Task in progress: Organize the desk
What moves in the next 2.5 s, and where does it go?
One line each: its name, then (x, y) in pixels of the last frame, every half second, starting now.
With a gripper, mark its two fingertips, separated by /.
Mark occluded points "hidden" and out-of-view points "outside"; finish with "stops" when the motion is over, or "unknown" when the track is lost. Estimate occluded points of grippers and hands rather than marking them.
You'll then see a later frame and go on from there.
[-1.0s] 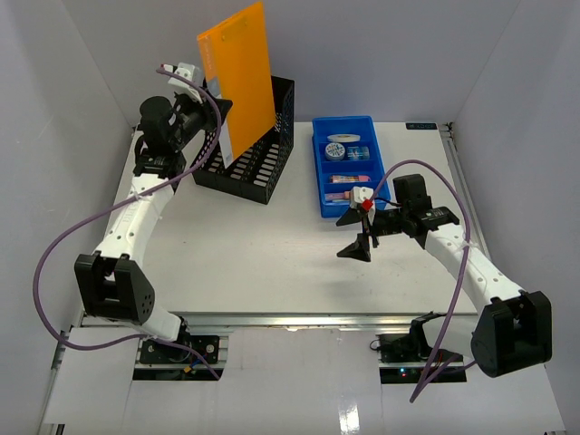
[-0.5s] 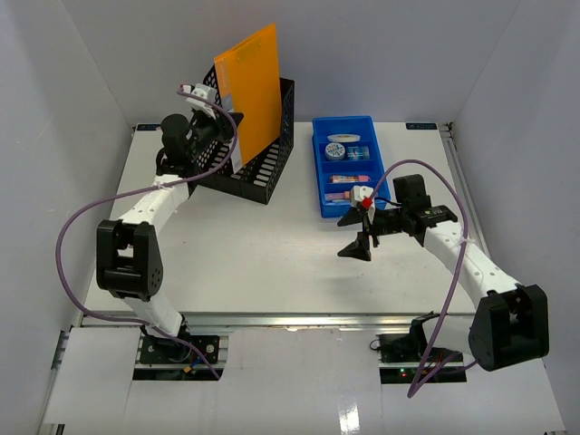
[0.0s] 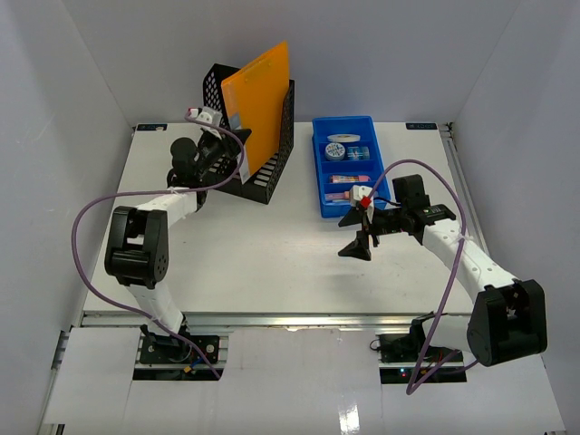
orange folder: (258, 111) (261, 111) (263, 116) (267, 126) stops
robot's left gripper: (247, 127)/(250, 129) (249, 131)/(253, 133) (254, 137)/(258, 140) (246, 148)/(262, 160) (210, 125)/(238, 140) (219, 203)/(242, 218)
robot's right gripper: (337, 253)/(338, 225) (337, 253)/(338, 226) (337, 253)/(338, 226) (340, 252)/(341, 226) (356, 235)/(368, 212) (380, 213)/(405, 200)

